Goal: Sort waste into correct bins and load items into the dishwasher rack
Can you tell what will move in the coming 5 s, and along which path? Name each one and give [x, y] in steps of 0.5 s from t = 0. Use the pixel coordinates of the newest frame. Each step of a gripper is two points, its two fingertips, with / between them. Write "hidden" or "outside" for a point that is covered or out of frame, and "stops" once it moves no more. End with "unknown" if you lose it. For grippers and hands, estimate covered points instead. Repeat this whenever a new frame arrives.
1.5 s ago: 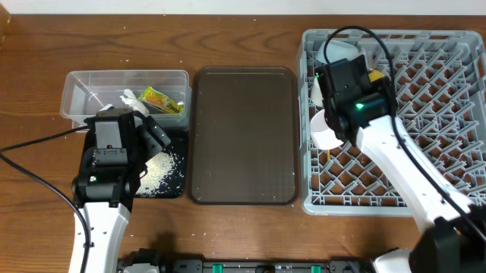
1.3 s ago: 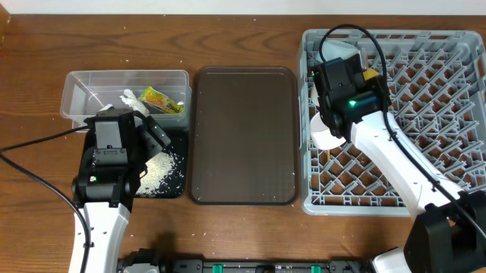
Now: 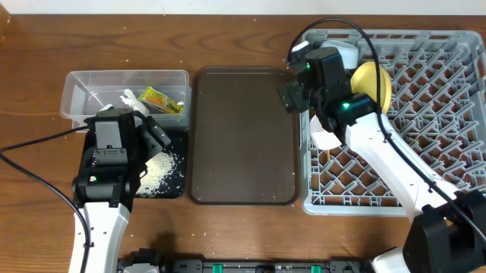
right gripper: [293, 100]/[301, 68] [294, 104]/[301, 72] [294, 108]/[302, 76] [304, 110]/[315, 78] [337, 114]/[363, 96] [368, 133]/[411, 137] [370, 150]/[415, 154] [368, 153]/[413, 155] [366, 154]/[412, 155] [359, 157]/[406, 155] [359, 157]/[406, 155]

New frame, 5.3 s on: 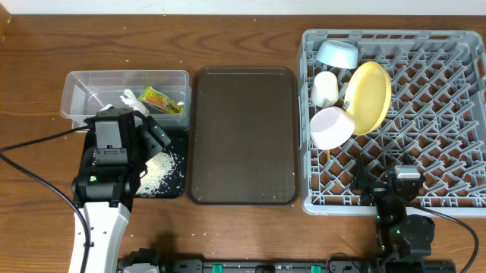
left gripper: [116, 125]/[147, 126] [116, 125]/[147, 126] [115, 128]/[146, 124] [121, 160]/[153, 147] [123, 161]/[151, 145] [127, 160]/[156, 146] [125, 158]/[165, 151] [125, 156]/[168, 153] [128, 154]/[171, 154] stops

